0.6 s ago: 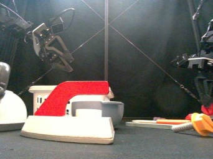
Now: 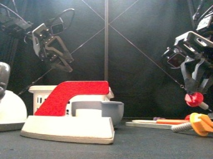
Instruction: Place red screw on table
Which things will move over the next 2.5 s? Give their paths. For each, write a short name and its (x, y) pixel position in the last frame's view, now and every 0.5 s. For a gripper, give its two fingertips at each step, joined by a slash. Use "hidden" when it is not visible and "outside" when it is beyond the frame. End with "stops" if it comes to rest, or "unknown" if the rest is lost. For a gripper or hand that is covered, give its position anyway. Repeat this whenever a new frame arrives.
red toy screw: (196, 100) (199, 108) (196, 112) (193, 113) (190, 113) hidden
orange toy screw: (196, 125) (187, 124) (172, 124) (175, 124) (184, 125) (190, 125)
right gripper: (191, 95)/(195, 96) (192, 102)/(197, 103) (189, 106)/(195, 106) (186, 107)/(192, 108) (184, 107)/(191, 110) (182, 108)/(193, 114)

